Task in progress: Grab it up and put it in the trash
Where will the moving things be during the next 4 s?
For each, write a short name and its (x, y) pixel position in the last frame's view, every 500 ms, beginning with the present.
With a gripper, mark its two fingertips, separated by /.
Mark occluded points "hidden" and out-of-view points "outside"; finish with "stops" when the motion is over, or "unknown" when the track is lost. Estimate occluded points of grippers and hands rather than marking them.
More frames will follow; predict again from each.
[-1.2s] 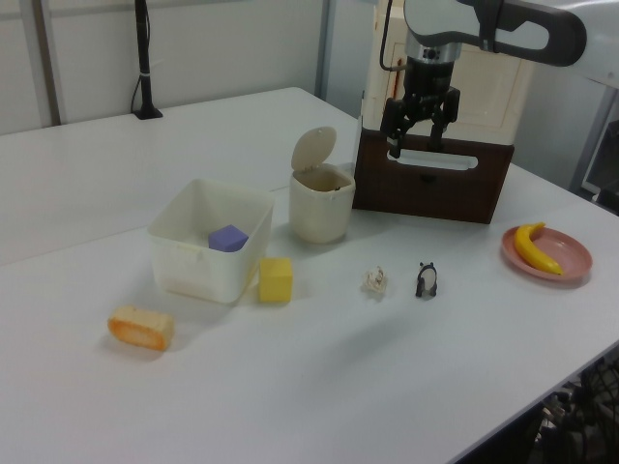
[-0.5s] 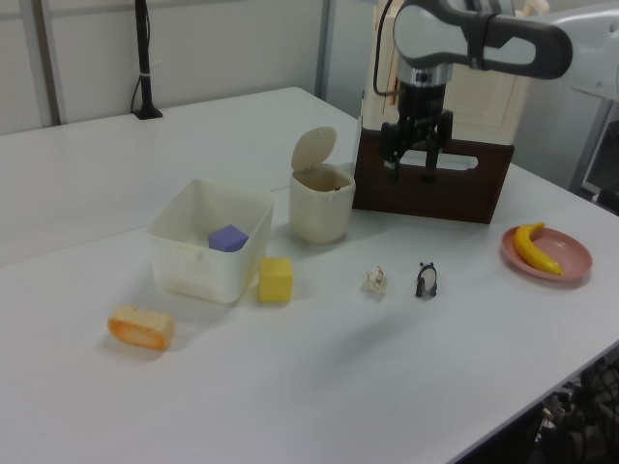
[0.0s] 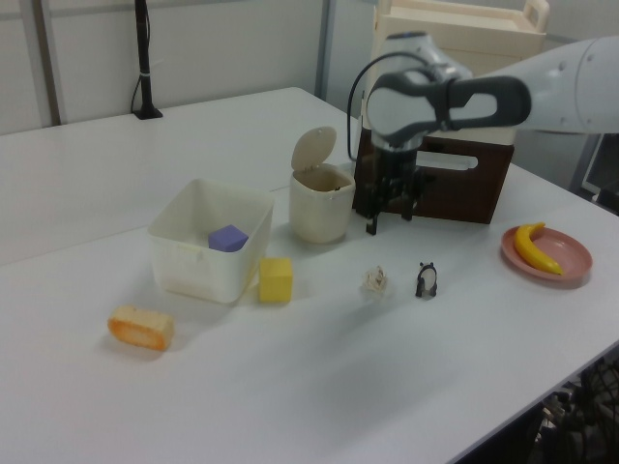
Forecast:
crumpled white paper ball: (375, 281) (375, 281) (375, 280) (367, 245) (350, 183) (326, 160) hidden hidden hidden
gripper: (407, 218)/(374, 231) (398, 264)/(367, 279) (385, 284)/(366, 293) (368, 253)/(362, 255) (353, 177)/(347, 179) (346, 144)/(323, 150) (362, 155)/(329, 164) (404, 170)/(368, 180) (433, 168)/(397, 178)

